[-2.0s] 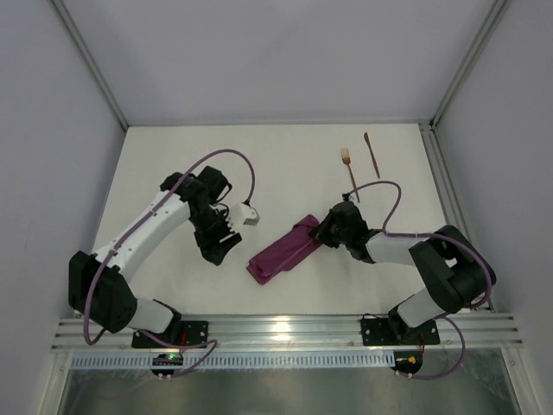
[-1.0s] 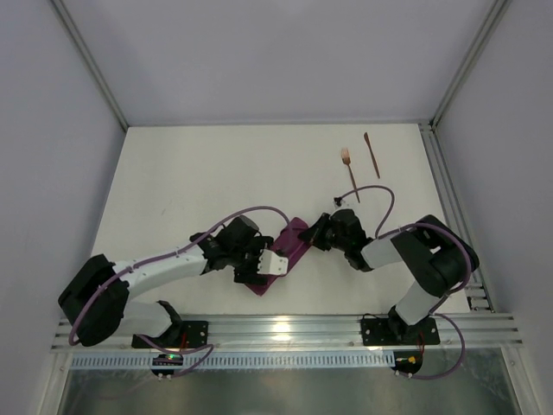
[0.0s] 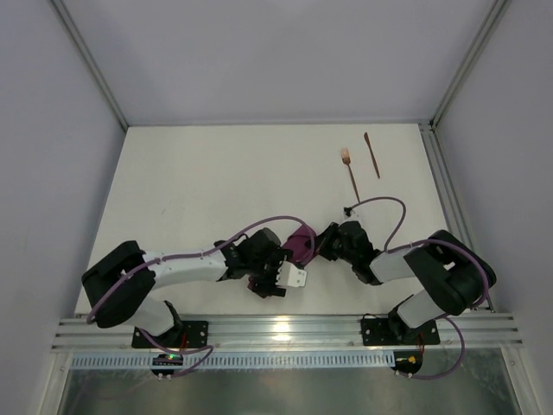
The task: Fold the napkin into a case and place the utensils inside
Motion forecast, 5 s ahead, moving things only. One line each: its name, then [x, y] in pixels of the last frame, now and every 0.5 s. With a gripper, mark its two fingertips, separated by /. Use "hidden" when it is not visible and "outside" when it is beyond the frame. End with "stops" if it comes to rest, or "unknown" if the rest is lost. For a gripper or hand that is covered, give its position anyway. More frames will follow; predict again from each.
robot's left gripper: [279, 265]/[275, 288] [274, 267]/[269, 290] [272, 270]/[267, 287] [269, 271]/[267, 278] [267, 272]/[267, 272] [268, 264]/[268, 264] [268, 266]/[268, 266] [269, 263]/[269, 263] [261, 268]/[261, 268] [270, 255]/[270, 255] [270, 256]/[270, 256]
robot's right gripper: [307, 243]/[307, 243] [307, 244]/[307, 244] [305, 244]/[305, 244] [305, 244]/[305, 244] [302, 243]/[304, 244] [308, 235]/[318, 231] [297, 266]/[305, 251] [281, 271]/[287, 253] [277, 276]/[283, 257] [278, 272]/[284, 253] [274, 268]/[281, 248]

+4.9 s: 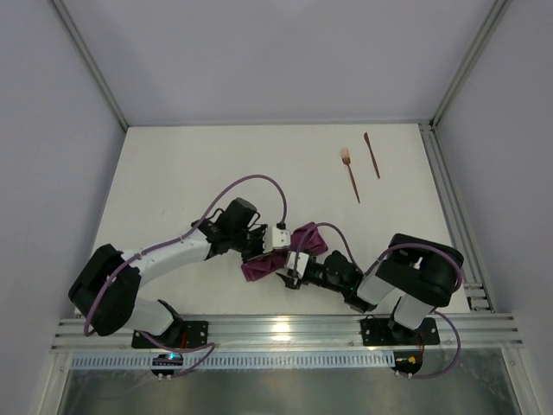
purple napkin: [285, 253] [285, 253] [284, 251] [282, 248] [278, 247] [276, 246] [274, 243] [272, 243] [269, 244] [269, 247] [270, 253]
robot's left gripper: [270, 256]/[270, 256] [270, 256]/[270, 256] [270, 254]/[270, 259] [263, 251]/[261, 263] [256, 237]/[257, 252] [256, 238]/[257, 258] [255, 232]/[257, 250] [257, 244]/[257, 246] [256, 237]/[256, 237] [249, 245]/[249, 245] [247, 247]/[247, 247]
robot's right gripper: [276, 271]/[282, 251] [276, 263]/[280, 251] [278, 249]/[278, 249] [276, 242]/[276, 242] [273, 241]/[273, 241] [271, 239]/[271, 239] [270, 238]/[270, 238] [269, 242]/[269, 242] [266, 246]/[269, 242] [263, 258]/[269, 245] [277, 231]/[279, 230]

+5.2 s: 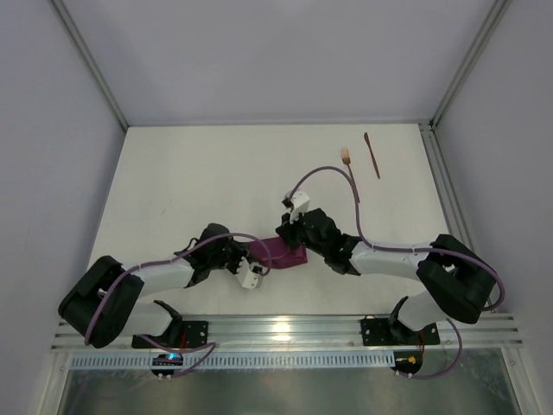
purple napkin: [270, 253] [267, 253] [265, 253] [265, 254] [265, 254] [265, 254] [264, 254] [263, 255] [261, 257] stops
robot's left gripper: [247, 246]/[247, 246] [247, 243]/[245, 248] [237, 254]/[231, 269] [242, 252]/[237, 268] [243, 248]/[241, 268] [247, 253]/[247, 256] [244, 248]/[244, 248] [244, 251]/[240, 261] [240, 262]/[233, 279] [247, 257]/[247, 261] [252, 265]/[252, 270]
robot's right gripper: [277, 230]/[277, 229] [286, 253]/[286, 253] [286, 249]/[286, 249] stops

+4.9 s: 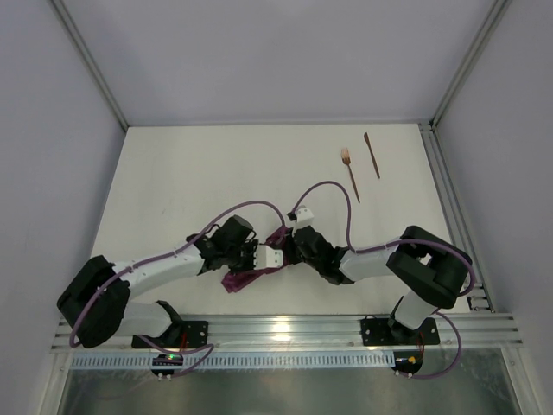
purple napkin: [262, 261] [264, 263] [265, 265] [268, 267] [270, 268] stops
robot's left gripper: [252, 261]/[252, 266] [253, 269]/[253, 276] [262, 255]/[262, 267] [265, 274]/[263, 283] [270, 273]/[268, 282] [269, 273]/[266, 282] [269, 273]/[266, 283] [268, 273]/[265, 283] [268, 273]/[265, 283] [262, 269]/[258, 287] [253, 261]/[250, 284]
robot's right gripper: [283, 247]/[283, 247] [284, 247]/[284, 247] [284, 247]/[284, 247] [285, 248]/[285, 248] [287, 251]/[288, 251] [295, 231]/[308, 227] [294, 258]/[309, 265] [279, 256]/[288, 264] [282, 261]/[284, 263] [283, 262]/[283, 262] [283, 254]/[283, 254]

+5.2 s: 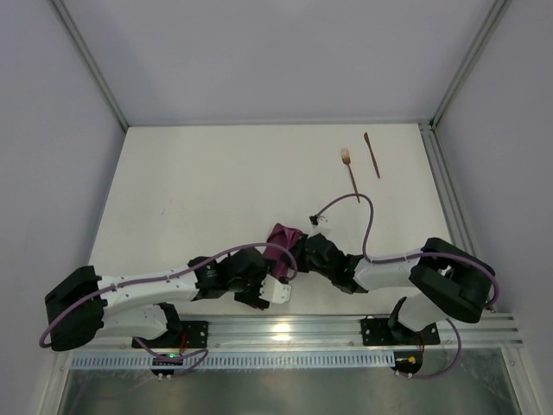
purple napkin: [273, 265] [305, 262] [323, 258] [305, 257] [287, 266] [284, 267] [284, 267] [282, 267] [279, 266] stops
robot's left gripper: [262, 267]/[258, 291] [253, 246]/[254, 271] [218, 221]/[227, 245] [172, 198]/[192, 218] [162, 194]/[184, 214] [161, 194]/[184, 214] [205, 196]/[222, 221] [241, 223]/[253, 241] [250, 229]/[258, 240] [251, 231]/[255, 236] [250, 231]/[254, 236]
robot's right gripper: [283, 257]/[283, 257] [309, 244]/[309, 244] [349, 227]/[349, 227] [291, 249]/[291, 249] [271, 264]/[273, 260] [234, 283]/[249, 269] [286, 291]/[304, 283] [290, 292]/[292, 291] [284, 291]/[284, 291] [276, 290]/[279, 288] [257, 257]/[257, 257]

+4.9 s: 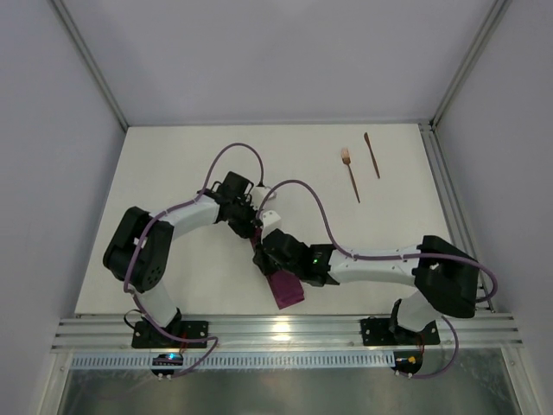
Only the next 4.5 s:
copper fork: [351, 174] [351, 174] [351, 174] [351, 174] [351, 174] [348, 176] [333, 193] [289, 232] [245, 250] [226, 248]
robot's left gripper: [250, 231]/[254, 236] [249, 231]/[253, 235] [248, 227]/[253, 233] [249, 217]/[258, 229] [248, 201]/[259, 215] [243, 204]/[254, 218] [241, 212]/[250, 226] [214, 203]/[228, 223] [223, 231]/[233, 251] [223, 249]/[227, 259]
robot's right gripper: [255, 259]/[256, 259] [260, 269]/[260, 269] [264, 277]/[264, 277] [305, 256]/[316, 255] [345, 180]/[362, 183] [348, 180]/[348, 180] [335, 190]/[335, 190] [295, 227]/[295, 227] [246, 240]/[246, 240] [235, 235]/[235, 235]

